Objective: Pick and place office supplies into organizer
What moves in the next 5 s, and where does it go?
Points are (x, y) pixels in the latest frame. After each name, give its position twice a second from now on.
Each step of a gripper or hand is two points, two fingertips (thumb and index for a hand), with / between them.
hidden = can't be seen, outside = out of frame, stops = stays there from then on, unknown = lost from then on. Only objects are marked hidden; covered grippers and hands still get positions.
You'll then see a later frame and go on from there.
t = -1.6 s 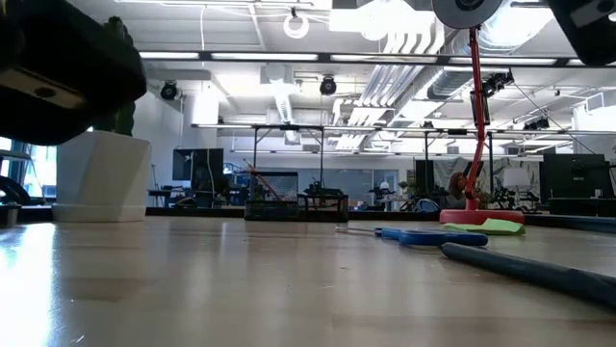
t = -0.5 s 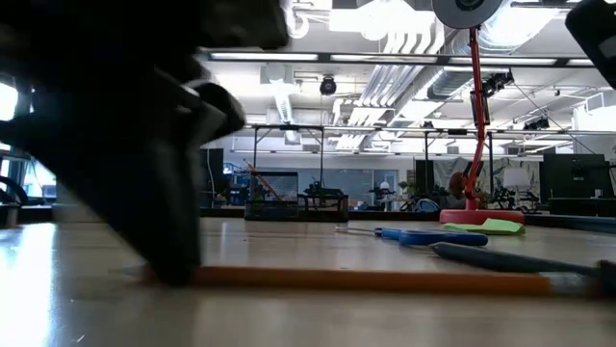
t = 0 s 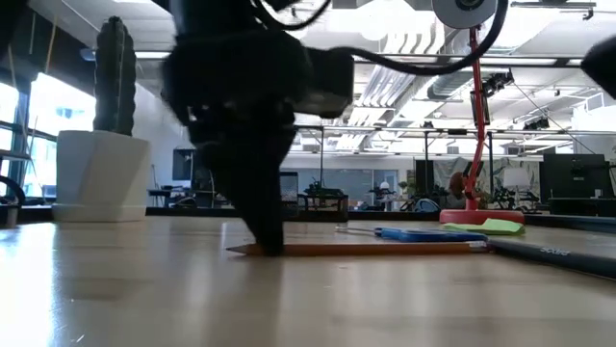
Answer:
orange pencil: (361, 249) (429, 254) (470, 257) (470, 257) (470, 257) (471, 257) (475, 252) (482, 238) (481, 206) (467, 148) (413, 140)
black pen: (560, 258) (588, 256) (604, 254) (604, 254) (604, 254) (606, 254) (607, 254) hidden hidden hidden hidden
robot's left gripper: (285, 248)/(285, 249) (391, 211)/(394, 206) (309, 177)/(309, 177) (262, 107)/(262, 107) (206, 40)/(206, 40) (222, 21)/(221, 19) (221, 24)/(220, 23) (221, 25)/(220, 23) (220, 25)/(219, 24) (215, 34)/(214, 33) (196, 42)/(196, 42)
robot's right gripper: outside outside/(577, 205) (550, 225)/(519, 215) (537, 226)/(507, 219) (551, 232)/(520, 225) (552, 249)/(525, 241) (560, 258)/(546, 254) (562, 258)/(551, 255) (557, 191)/(550, 190) (532, 116)/(526, 116) (457, 126)/(455, 126)

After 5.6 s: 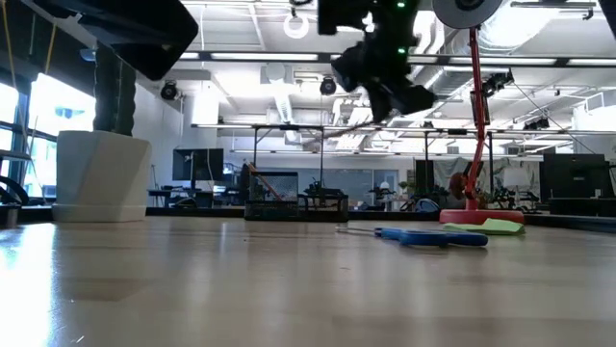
orange pencil: (342, 132) (315, 115) (303, 117) (300, 132) (302, 145) (307, 149) (297, 171) (287, 177) stops
robot's left gripper: (190, 17)/(190, 17) (185, 31)/(184, 31) (189, 33)/(188, 32) (189, 35)/(189, 34) outside outside outside outside outside outside outside
robot's right gripper: (380, 120)/(378, 118) (335, 95)/(334, 93) (332, 95)/(331, 94) (317, 112)/(316, 112) (319, 115)/(318, 114) (320, 122)/(318, 121) (314, 140)/(309, 138) (306, 132)/(297, 125) (325, 98)/(328, 95) (322, 131)/(327, 136) (318, 144)/(328, 160)

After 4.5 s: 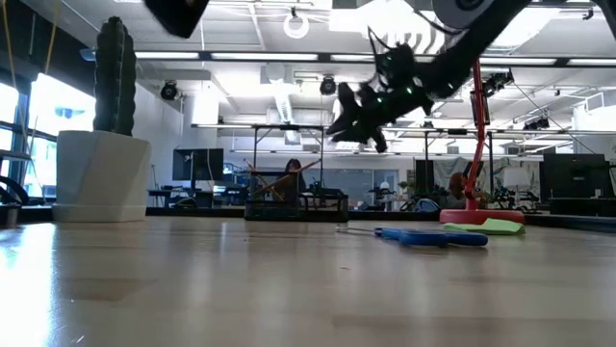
robot's left gripper: outside outside outside outside outside outside (237, 8)/outside outside outside outside outside
robot's right gripper: (324, 132)/(329, 137) (317, 145)/(326, 161) (307, 142)/(315, 156) (292, 142)/(297, 151) (296, 119)/(301, 129) (314, 108)/(318, 113) (344, 138)/(346, 140) (437, 88)/(435, 92) (478, 77)/(474, 81) (484, 86)/(479, 90) (484, 90)/(479, 94)

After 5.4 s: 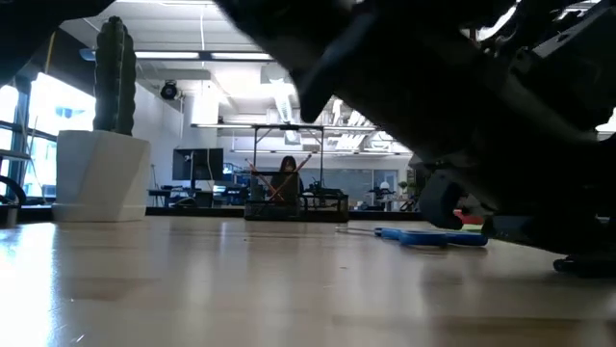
robot's left gripper: outside outside outside outside outside outside outside outside outside outside (299, 107)/(291, 105)
robot's right gripper: (484, 92)/(480, 97) (484, 94)/(480, 98) (484, 94)/(480, 98) (484, 94)/(480, 98) (485, 95)/(480, 100) (487, 107)/(483, 111) stops

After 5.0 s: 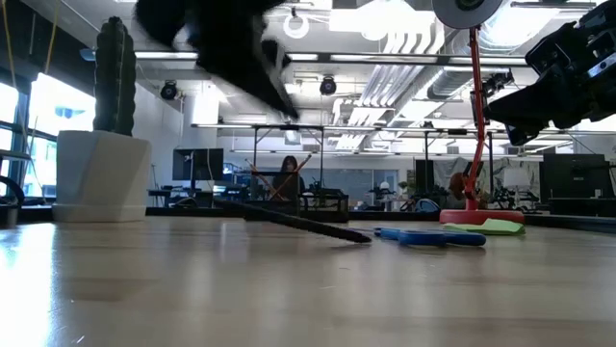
orange pencil: (288, 179) (288, 179) (288, 179) (309, 131) (255, 240) (244, 244) (244, 244) (244, 244) (244, 244) (264, 239) (265, 239)
hand with bare forearm: outside (329, 48)/(332, 69) (308, 125)/(308, 147) (326, 121)/(330, 133) outside outside outside outside outside outside outside
robot's left gripper: (299, 107)/(291, 105) outside (244, 1)/outside (243, 3)/outside outside (195, 7)/outside (178, 31)/outside (249, 113)/(191, 82) (269, 220)/(240, 220) (293, 223)/(276, 224) (297, 245)/(286, 251)

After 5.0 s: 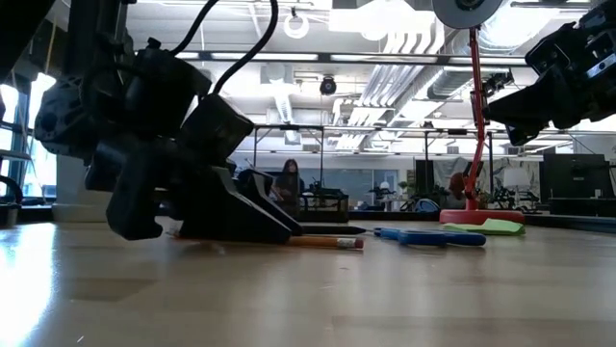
orange pencil: (265, 239) (264, 239) (264, 239) (257, 239) (251, 216) (231, 83) hidden hidden hidden hidden (289, 8)
orange pencil: (267, 183) (267, 183) (267, 183) (267, 183) (267, 183) (267, 183) (267, 183) (271, 187) (293, 206) (319, 215) (346, 224)
black mesh desk organizer: (295, 198) (295, 198) (295, 198) (295, 198) (295, 198) (295, 198) (295, 198) (295, 198) (291, 197) (271, 195) (252, 194)
hand with grey sleeve on the right: outside outside outside (441, 133)/(433, 147) (391, 173)/(393, 186) (304, 154)/(294, 156) (266, 151)/(273, 162) (262, 164)/(268, 172) (327, 161)/(330, 183) (297, 166)/(303, 179) (267, 172)/(275, 176)
hand with grey sleeve on the left: outside outside (467, 123)/(468, 136) (414, 153)/(410, 160) outside outside outside (229, 168)/(221, 172) (204, 169)/(195, 172) (173, 154)/(165, 158) (141, 140)/(135, 143)
robot's left gripper: (297, 245)/(286, 251) (291, 255)/(282, 260) (288, 257)/(287, 257) (286, 249)/(285, 249) (285, 209)/(283, 209) (279, 76)/(278, 74) outside outside outside outside (309, 1)/outside

